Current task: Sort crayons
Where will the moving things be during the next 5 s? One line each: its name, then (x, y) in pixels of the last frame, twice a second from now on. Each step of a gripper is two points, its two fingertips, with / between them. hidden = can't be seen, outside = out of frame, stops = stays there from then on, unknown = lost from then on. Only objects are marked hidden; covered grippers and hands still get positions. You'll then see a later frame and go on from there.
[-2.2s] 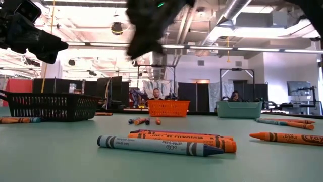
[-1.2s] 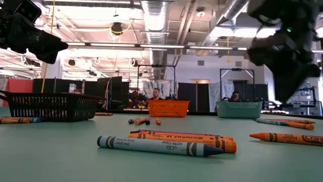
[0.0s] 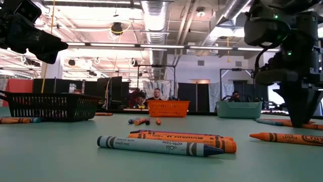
orange crayon: (306, 126) (227, 92) (178, 82) (166, 93) hidden hidden hidden hidden hidden hidden hidden
blue-green crayon: (269, 122) (242, 122) (223, 121) (211, 121) (208, 121) stops
robot's right gripper: (298, 129)/(300, 129) (225, 85)/(225, 86) (171, 78)/(171, 78) (163, 92)/(164, 92) (164, 92)/(166, 92) (193, 84)/(195, 84) (238, 83)/(240, 83) (277, 103)/(280, 102) (283, 113)/(286, 112) (288, 117)/(290, 115) (291, 113)/(289, 111)

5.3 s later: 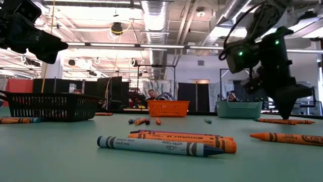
orange crayon: (276, 121) (276, 121) (275, 121) (270, 122) (265, 122) stops
orange crayon: (294, 121) (294, 121) (295, 122) (302, 122) (309, 123) stops
black crayon: hidden hidden hidden hidden (172, 66) (102, 65) (68, 71) hidden hidden hidden hidden
robot's left gripper: (66, 46)/(60, 42) (66, 46)/(60, 42) (66, 46)/(60, 42) (66, 46)/(60, 42) (66, 46)/(60, 42) (66, 46)/(60, 42) (66, 46)/(60, 42) (66, 46)/(60, 42) (69, 46)/(64, 44) (70, 47)/(66, 44) (75, 46)/(72, 42)
robot's right gripper: (288, 117)/(285, 115) (286, 125)/(284, 123) (285, 124)/(284, 123) (266, 110)/(265, 110) (168, 64)/(168, 64) (96, 60)/(97, 60) (71, 72)/(71, 72) (73, 74)/(78, 75) (107, 52)/(111, 54) (189, 30)/(188, 33) (232, 49)/(230, 51)

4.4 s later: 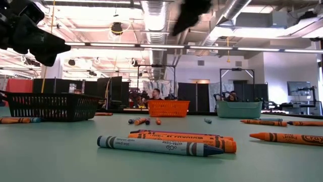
robot's left gripper: (69, 47)/(65, 43) (72, 47)/(69, 43) (85, 56)/(86, 54) (101, 84)/(103, 84) (97, 90)/(99, 91) (92, 102)/(94, 103) (89, 113)/(92, 113) (92, 108)/(94, 109) (87, 112)/(89, 113) (87, 112)/(89, 113) (86, 118)/(87, 119)
robot's right gripper: (176, 31)/(175, 34) (229, 44)/(227, 47) (225, 51)/(224, 52) (228, 64)/(229, 63) (264, 13)/(258, 16) (288, 4)/(279, 9) (288, 7)/(279, 12) stops

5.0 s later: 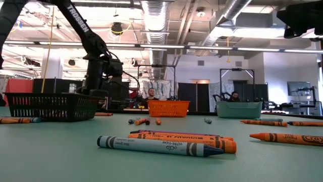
blue-green crayon: hidden hidden (130, 93) (181, 74) (201, 79) (214, 91) hidden hidden hidden hidden hidden
robot's left gripper: (86, 118)/(87, 119) (92, 112)/(92, 112) (129, 94)/(129, 94) (181, 72)/(181, 71) (223, 81)/(223, 81) (228, 95)/(229, 95) (219, 80)/(223, 78) (176, 64)/(178, 60) (187, 38)/(181, 30) (179, 85)/(173, 80) (167, 110)/(159, 112)
robot's right gripper: (288, 9)/(279, 13) (288, 10)/(279, 15) (288, 10)/(279, 15) (288, 10)/(279, 15) (288, 11)/(279, 15) (288, 13)/(279, 17) (288, 13)/(279, 17) (288, 16)/(279, 21) (288, 15)/(279, 20) (287, 14)/(278, 20) (279, 17)/(272, 22)

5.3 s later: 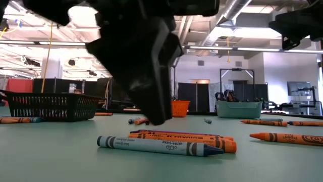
orange crayon: (179, 139) (179, 139) (179, 138) (178, 137) (177, 136) (175, 135) (175, 134) (176, 96) (173, 86) (167, 96) hidden
purple crayon: (176, 135) (176, 135) (177, 134) (180, 133) (182, 132) stops
robot's left gripper: (172, 117)/(166, 122) (171, 117)/(168, 120) (169, 130)/(166, 134) (174, 125)/(172, 129) (163, 129)/(160, 133) (127, 153)/(122, 158) (138, 136)/(137, 137) (176, 74)/(176, 74) (164, 84)/(165, 84) (159, 99)/(159, 99) (155, 101)/(156, 102)

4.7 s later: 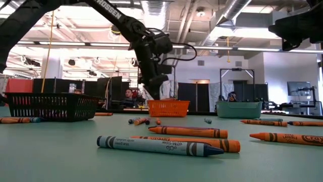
robot's left gripper: (157, 101)/(158, 102) (152, 97)/(154, 98) (151, 61)/(152, 59) (116, 24)/(109, 18) outside (17, 33)/outside outside outside outside outside outside

